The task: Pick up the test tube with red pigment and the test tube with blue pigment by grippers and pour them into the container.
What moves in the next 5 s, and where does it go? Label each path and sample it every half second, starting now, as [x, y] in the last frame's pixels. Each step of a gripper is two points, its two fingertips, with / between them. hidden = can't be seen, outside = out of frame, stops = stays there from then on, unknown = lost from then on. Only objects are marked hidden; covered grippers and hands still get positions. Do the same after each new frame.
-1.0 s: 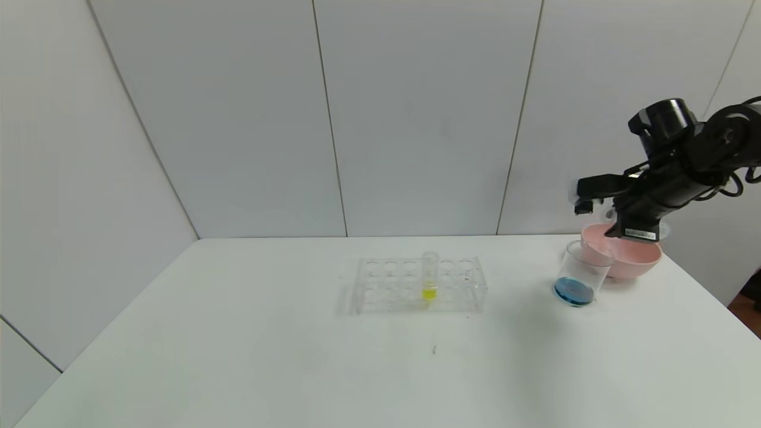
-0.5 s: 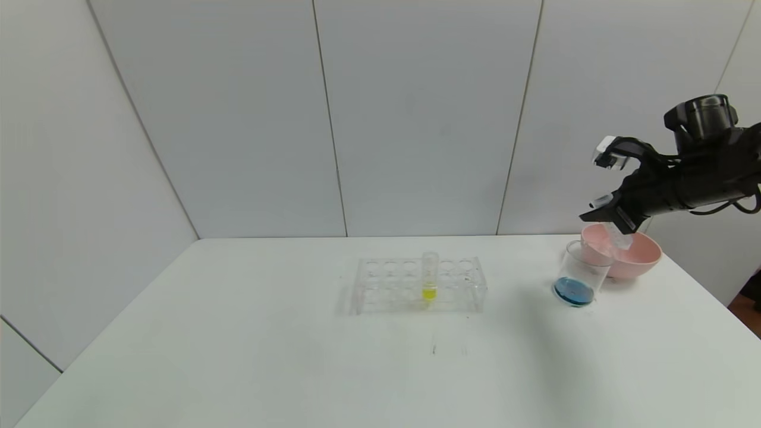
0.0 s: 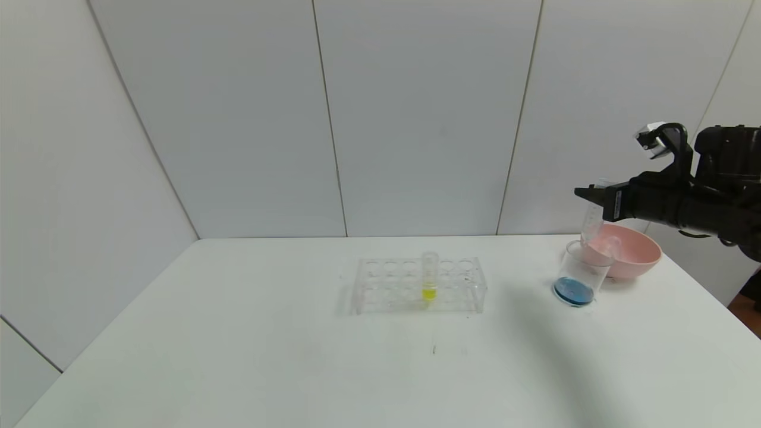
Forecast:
empty clear test tube: [593, 215] [603, 221] [624, 217] [634, 216] [621, 232] [609, 244] stops
robot's right gripper: [579, 192]/[591, 189] [585, 199]/[598, 196] [619, 193]/[633, 191] [630, 193]/[644, 192] [619, 201]/[637, 200] [599, 195]/[631, 193] [565, 183]/[604, 179] [630, 163]/[684, 157] outside outside outside

